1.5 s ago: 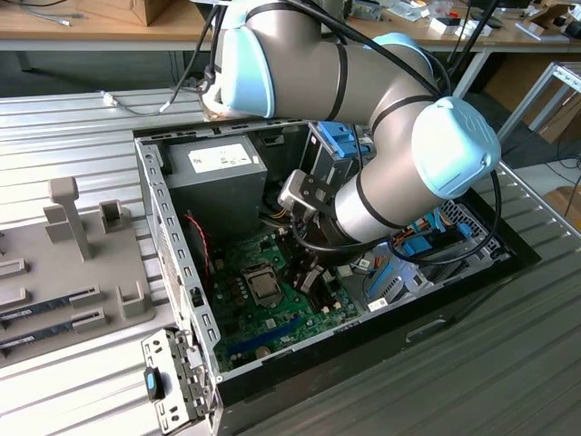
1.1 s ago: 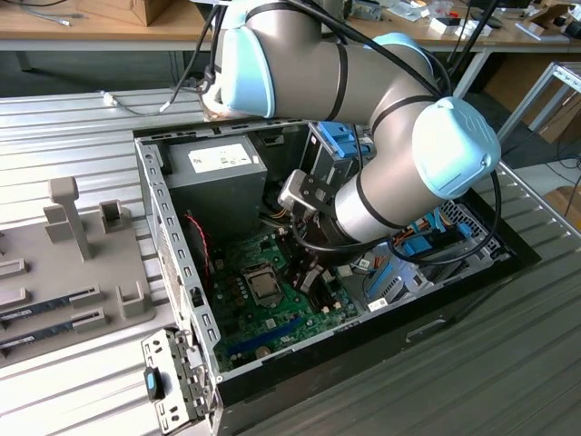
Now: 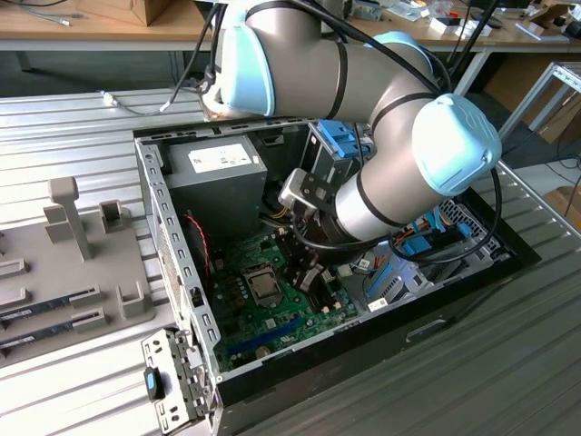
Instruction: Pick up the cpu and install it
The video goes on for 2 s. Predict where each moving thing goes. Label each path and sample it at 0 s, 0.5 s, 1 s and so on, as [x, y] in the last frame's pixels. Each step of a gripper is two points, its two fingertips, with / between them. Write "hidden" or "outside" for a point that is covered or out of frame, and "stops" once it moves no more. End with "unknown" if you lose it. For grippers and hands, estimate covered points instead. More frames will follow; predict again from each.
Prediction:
gripper: [286, 275]/[286, 275] [286, 273]/[286, 273] [288, 270]/[288, 270] [288, 267]/[288, 268] [290, 263]/[290, 264]

